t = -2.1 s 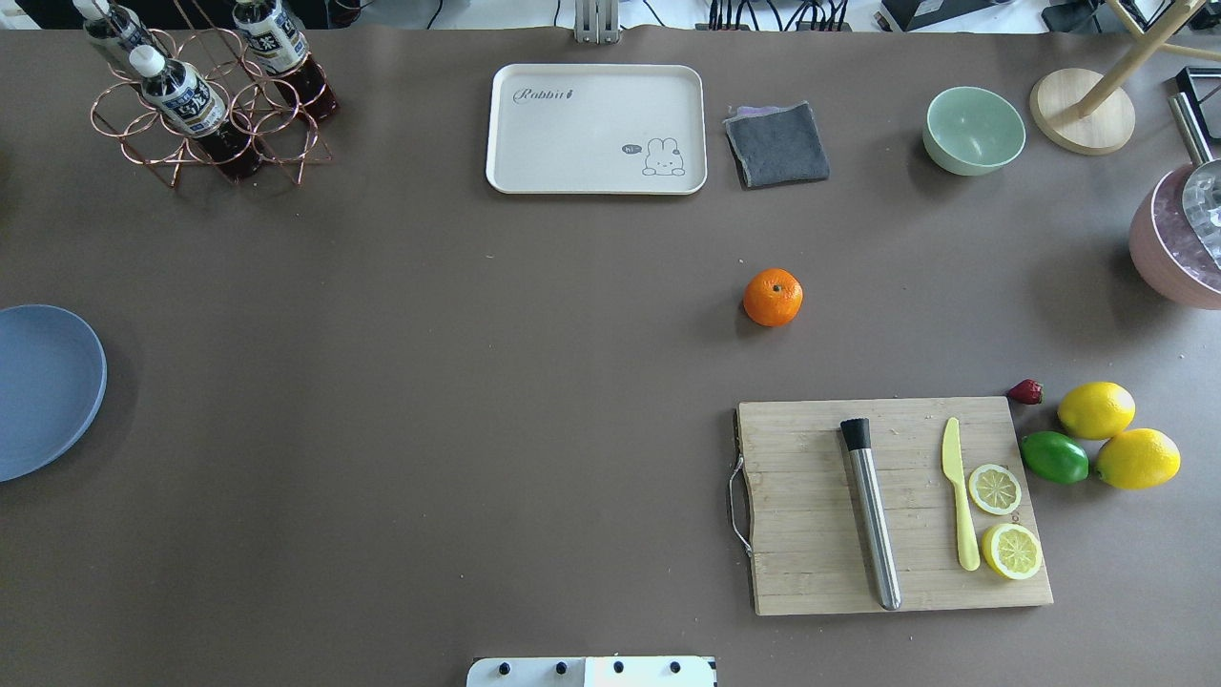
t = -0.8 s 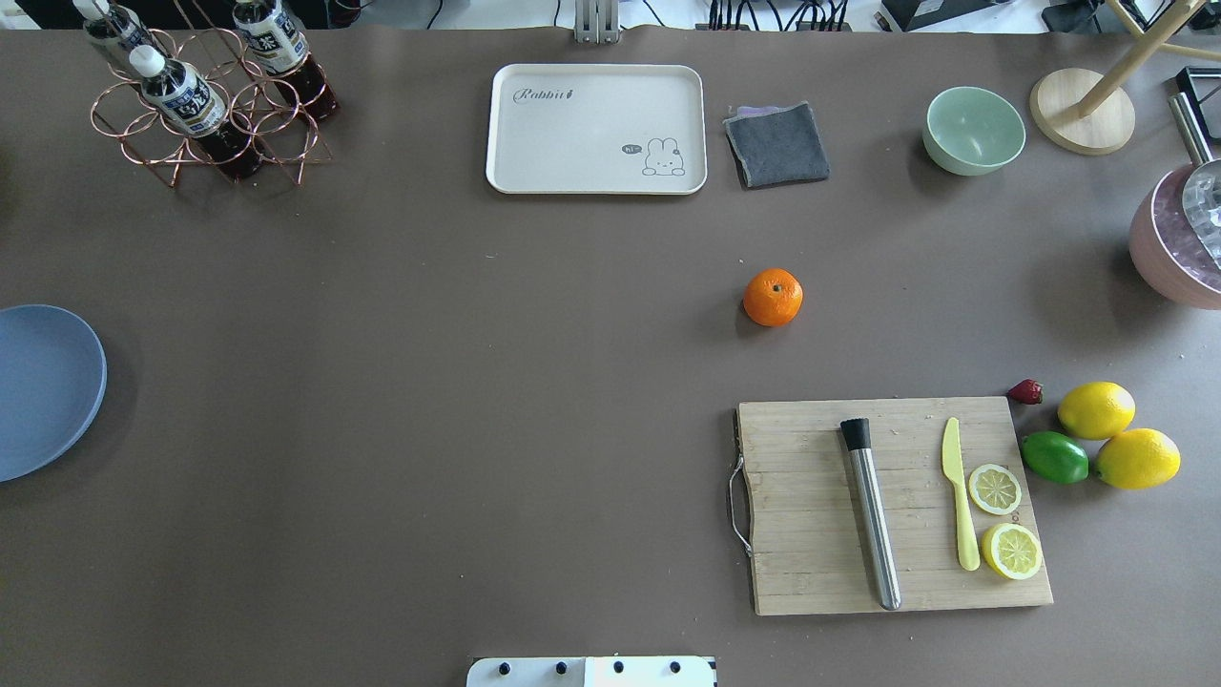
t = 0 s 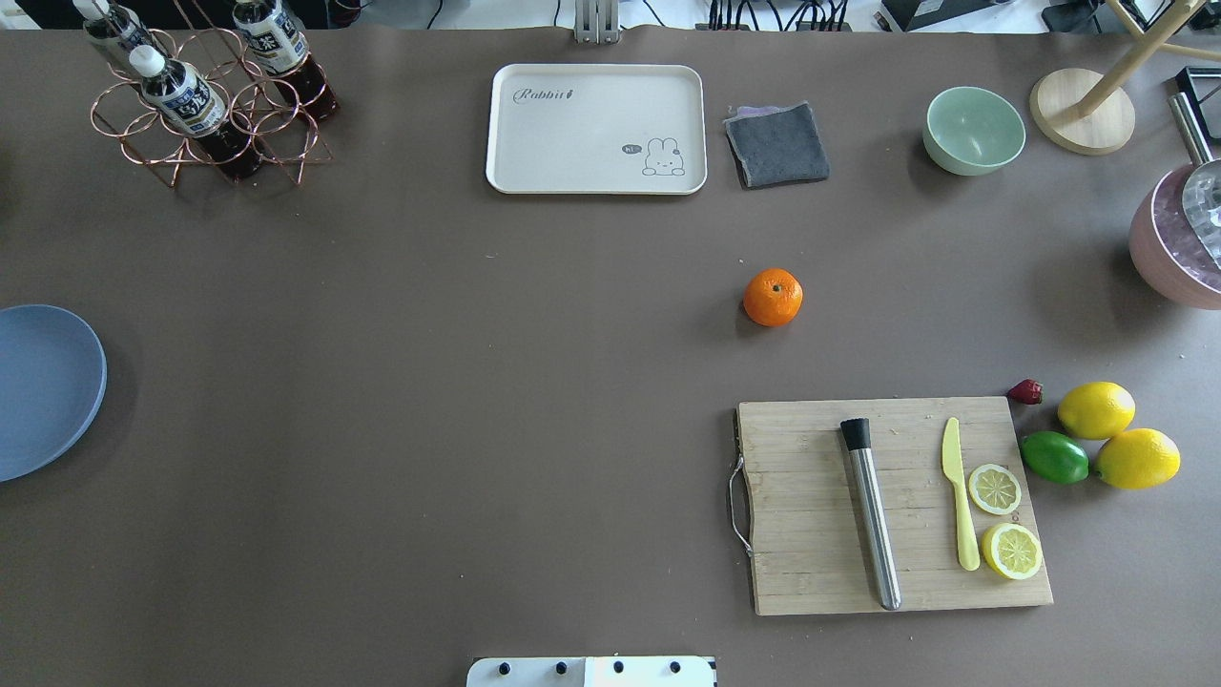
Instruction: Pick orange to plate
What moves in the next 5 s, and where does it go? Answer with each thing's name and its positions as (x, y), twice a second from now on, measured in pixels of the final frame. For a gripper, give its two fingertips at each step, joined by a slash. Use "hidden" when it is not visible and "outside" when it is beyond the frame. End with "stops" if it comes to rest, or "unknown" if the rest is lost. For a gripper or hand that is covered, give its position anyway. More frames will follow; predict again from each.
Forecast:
blue plate: (10, 393) (10, 393) (10, 393) (10, 393) (10, 393) (10, 393) (10, 393) (10, 393) (73, 378) (164, 355) (256, 333)
robot's left gripper: outside outside outside outside outside outside outside outside outside outside (79, 365)/(81, 364)
robot's right gripper: outside outside outside outside outside outside outside outside outside outside (1171, 288)/outside

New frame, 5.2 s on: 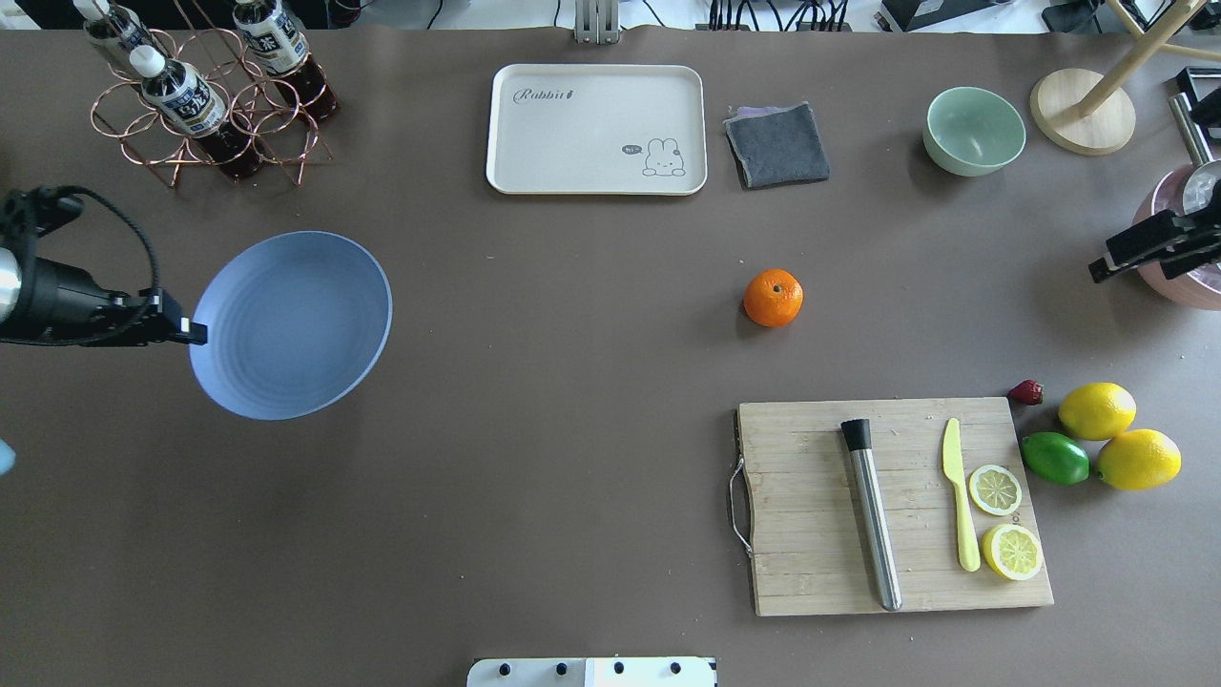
blue plate: (292, 324) (410, 346) (527, 367) (590, 380) (591, 385) stops
orange: (773, 298) (773, 298) (773, 298) (773, 298) (773, 298) (773, 298) (772, 298) (736, 311) (619, 358) (609, 381) (600, 404)
robot's left gripper: (185, 359)/(187, 358) (386, 369)/(389, 368) (478, 398)/(480, 397) (502, 410)/(505, 409) (505, 419)/(508, 418) (506, 422)/(509, 421) (505, 423)/(510, 422) (463, 408)/(513, 394) (362, 353)/(424, 340) (346, 344)/(408, 332) (343, 346)/(405, 334)
robot's right gripper: (1100, 276)/(1164, 272) (914, 275)/(984, 275) (819, 291)/(887, 289) (768, 300)/(834, 301) (747, 304)/(813, 304) (733, 299)/(798, 299) (736, 299)/(798, 298) (709, 294)/(762, 295) (587, 358)/(644, 364) (565, 404)/(621, 408) (566, 405)/(630, 410)

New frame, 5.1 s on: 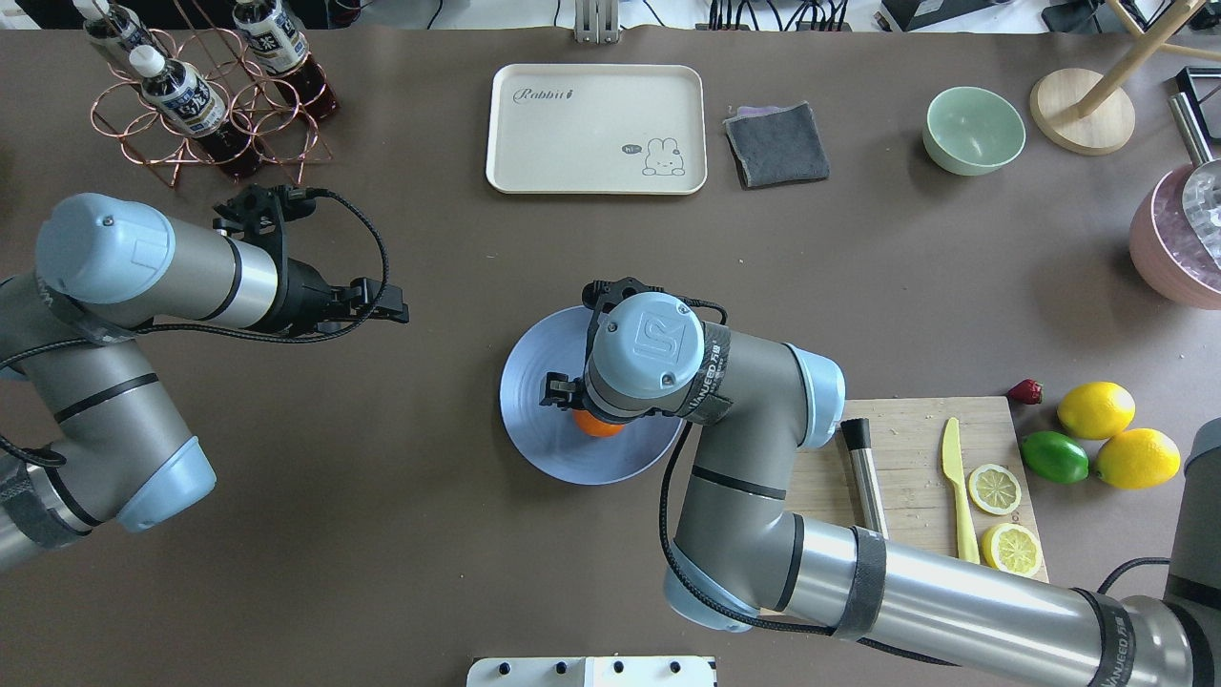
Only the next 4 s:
robot's left gripper: (342, 346)/(405, 334) (304, 334)/(368, 325) (140, 278)/(208, 275) outside outside outside stops
robot's right gripper: (565, 405)/(632, 410) (579, 365)/(652, 373) (815, 247)/(889, 249) (1170, 222)/outside outside outside outside stops

